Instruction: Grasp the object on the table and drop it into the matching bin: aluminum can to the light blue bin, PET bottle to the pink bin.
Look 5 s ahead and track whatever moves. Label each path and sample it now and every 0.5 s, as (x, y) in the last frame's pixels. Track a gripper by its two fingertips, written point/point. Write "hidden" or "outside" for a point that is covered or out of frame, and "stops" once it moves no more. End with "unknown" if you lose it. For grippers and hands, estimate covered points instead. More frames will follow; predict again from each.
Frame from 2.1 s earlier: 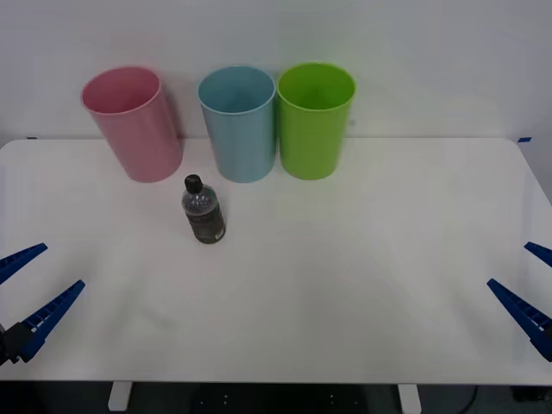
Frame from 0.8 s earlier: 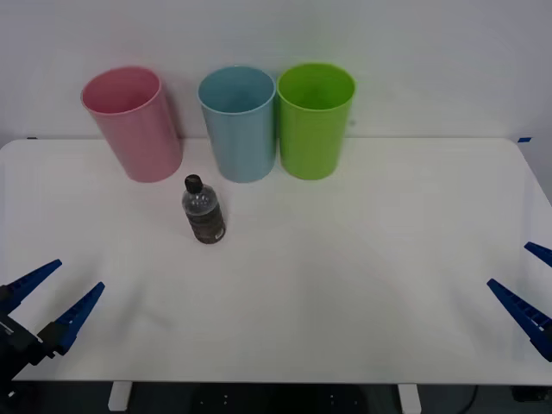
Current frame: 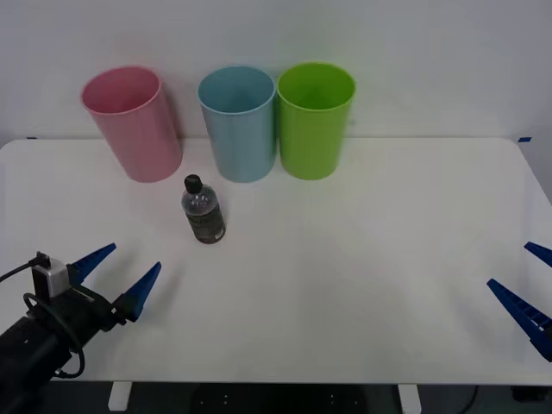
PET bottle with black cap: (204, 212) (204, 212) (204, 212) (204, 212) (204, 212) (204, 212) (202, 211) (193, 206) (173, 193) (132, 144) (97, 84)
robot's left gripper: (155, 263)/(113, 247) (178, 249)/(138, 234) (197, 236)/(156, 224) (213, 223)/(173, 210) (225, 216)/(185, 204) (229, 213)/(189, 201) (216, 210)/(201, 205) (209, 206)/(202, 204) (182, 191)/(174, 190) (145, 142)/(137, 141) (107, 72)/(98, 73)

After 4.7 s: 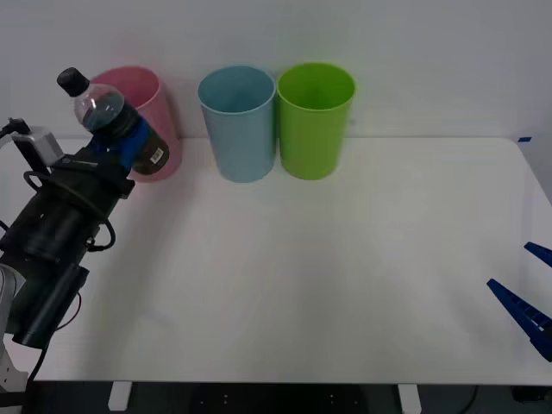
PET bottle with black cap: (118, 123) (87, 64) (89, 47) (94, 33) hidden hidden hidden hidden hidden (133, 140) (133, 140)
robot's left gripper: (132, 118)/(123, 118) (102, 59)/(92, 59) (98, 32)/(89, 33) (100, 28)/(91, 27) (106, 25)/(96, 23) (124, 26)/(79, 20) (134, 30)/(82, 27) (130, 55)/(82, 55) (126, 101)/(79, 95) (116, 176)/(74, 154) (93, 243)/(51, 209)

